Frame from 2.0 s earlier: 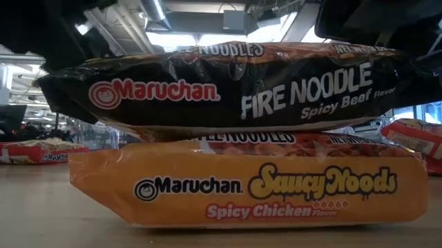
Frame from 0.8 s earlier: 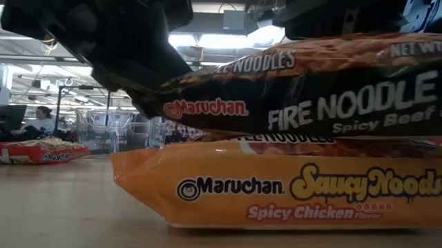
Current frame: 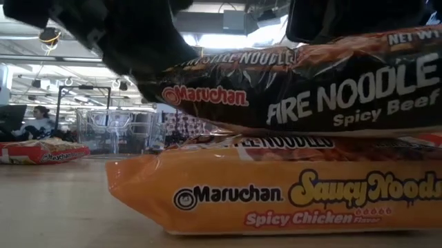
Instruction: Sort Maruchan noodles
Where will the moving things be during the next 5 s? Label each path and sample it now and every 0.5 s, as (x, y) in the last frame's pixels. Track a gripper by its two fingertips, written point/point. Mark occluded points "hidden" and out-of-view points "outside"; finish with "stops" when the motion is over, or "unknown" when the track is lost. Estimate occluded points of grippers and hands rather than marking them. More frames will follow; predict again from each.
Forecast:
black Fire Noodle packet: (314, 82) (254, 19) (250, 47) (248, 79) (250, 117) (244, 131) (236, 137) (231, 138) stops
clear plastic bin: hidden (249, 137) (249, 137) (249, 137) (248, 137) (243, 137) (235, 137) (229, 137) stops
robot's left gripper: (219, 93)/(218, 82) (190, 47)/(185, 39) (211, 49)/(210, 46) (209, 72)/(207, 71) (215, 68)/(214, 65) (215, 68)/(214, 65) (214, 67)/(213, 64) (214, 68)/(213, 64) (214, 66)/(214, 63) (158, 66)/(154, 59) outside
robot's right gripper: (296, 74)/(295, 79) (265, 6)/(264, 7) (241, 29)/(241, 30) (247, 79)/(247, 79) (247, 116)/(246, 116) (247, 133)/(247, 133) (244, 132)/(243, 130) (246, 121)/(245, 117) (266, 65)/(261, 72) (279, 33)/(263, 48) (291, 50)/(273, 68)

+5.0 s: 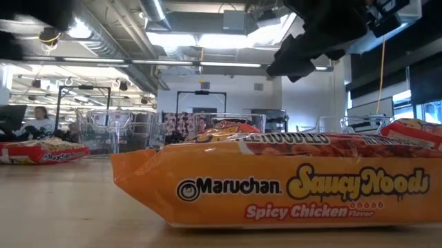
black Fire Noodle packet: hidden hidden (102, 158) (128, 158) (135, 158) (139, 151) (152, 139) (156, 140) (174, 143) (179, 131) (202, 88)
robot's left gripper: outside outside (45, 148)/(37, 147) (135, 139)/(134, 138) (110, 110)/(97, 100) (102, 149)/(85, 148) (116, 174)/(107, 177) (126, 167)/(118, 170) (133, 164)/(128, 165) (134, 153)/(128, 151) (147, 108)/(141, 99)
robot's right gripper: (291, 50)/(273, 68) (281, 53)/(265, 71) (262, 59)/(249, 77) (231, 68)/(227, 82) (198, 86)/(206, 111) (192, 109)/(207, 139) (184, 97)/(199, 133) (166, 108)/(188, 137) (150, 128)/(172, 152) (158, 132)/(166, 141) (196, 68)/(197, 71)

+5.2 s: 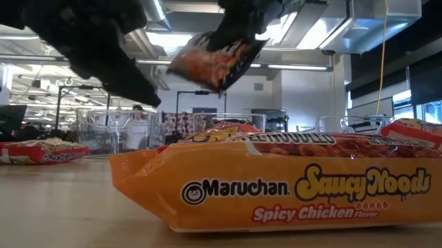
black Fire Noodle packet: (216, 62) (235, 61) (240, 82) (239, 112) (233, 130) (230, 136) stops
robot's left gripper: (161, 103)/(154, 94) (195, 85)/(189, 76) (201, 84)/(196, 78) (195, 94)/(190, 88) (195, 94)/(191, 87) (195, 94)/(191, 87) (195, 94)/(191, 88) (193, 101)/(192, 97) (177, 136)/(181, 135) (187, 154)/(193, 154) (195, 151)/(201, 152)
robot's right gripper: (211, 49)/(212, 52) (231, 53)/(232, 55) (233, 71)/(233, 71) (233, 107)/(233, 107) (232, 125)/(231, 125) (232, 127)/(230, 127) (246, 92)/(244, 94) (288, 96)/(288, 100) (273, 115)/(276, 123) (259, 139)/(265, 150) (245, 139)/(250, 151)

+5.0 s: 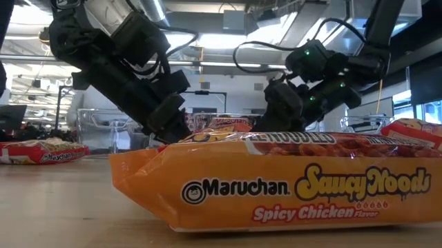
orange Saucy Noods packet: (228, 144) (225, 142) (226, 136) (240, 108) (246, 39) (234, 17) (233, 14) (234, 12) (233, 23) (230, 38) (230, 40)
robot's left gripper: (195, 151)/(201, 152) (197, 152)/(201, 152) (200, 146)/(204, 146) (200, 97)/(203, 89) (205, 77)/(210, 62) (222, 37)/(228, 18) (222, 28)/(227, 15) (223, 25)/(226, 15) (221, 31)/(225, 22) (221, 56)/(223, 50) (220, 57)/(223, 51)
robot's right gripper: (245, 139)/(250, 151) (226, 134)/(231, 147) (227, 134)/(229, 138) (243, 102)/(243, 107) (254, 27)/(254, 34) (234, 8)/(233, 17) (230, 7)/(229, 16) outside/(233, 17) outside/(266, 7) (241, 6)/(238, 24) (225, 30)/(224, 47)

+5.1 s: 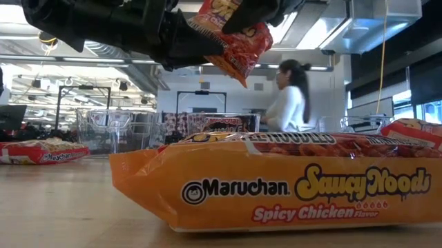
orange Saucy Noods packet: (230, 40) (258, 32) (295, 45) (325, 89) (324, 118) (323, 130) (322, 139) (322, 141) stops
robot's left gripper: (220, 57)/(223, 51) (211, 59)/(215, 51) (200, 71)/(203, 65) (200, 71)/(203, 65) (201, 70)/(203, 64) (202, 72)/(204, 66) (204, 72)/(206, 65) stops
robot's right gripper: (224, 31)/(223, 45) (236, 26)/(236, 32) (301, 48)/(301, 48) (323, 99)/(322, 97) (320, 127)/(321, 126) (319, 142)/(320, 140) (321, 141)/(322, 137) (325, 140)/(326, 137) (325, 140)/(327, 137) (326, 129)/(330, 126) (328, 120)/(332, 118)

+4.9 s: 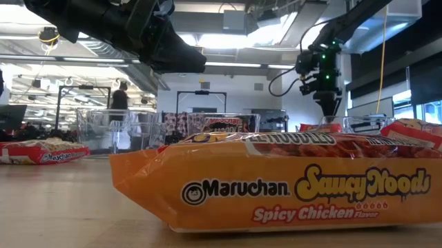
orange Saucy Noods packet: (286, 181) (286, 181) (286, 181) (286, 181) (282, 180) (261, 173) (241, 166) (229, 160) (230, 156) stops
robot's left gripper: (205, 69)/(206, 62) (206, 68)/(205, 60) (195, 76)/(188, 63) (177, 109)/(164, 92) (189, 134)/(163, 107) (202, 175)/(198, 175) (188, 111)/(190, 107) (185, 150)/(181, 151) (185, 161)/(179, 164) (189, 158)/(186, 160) (191, 157)/(188, 158)
robot's right gripper: (328, 123)/(331, 121) (309, 91)/(312, 97) (280, 72)/(272, 84) (328, 72)/(303, 96) (384, 84)/(320, 118) (303, 132)/(276, 145) (263, 98)/(260, 111) (262, 134)/(266, 154) (257, 118)/(261, 160) (220, 123)/(237, 176) (217, 133)/(227, 167)

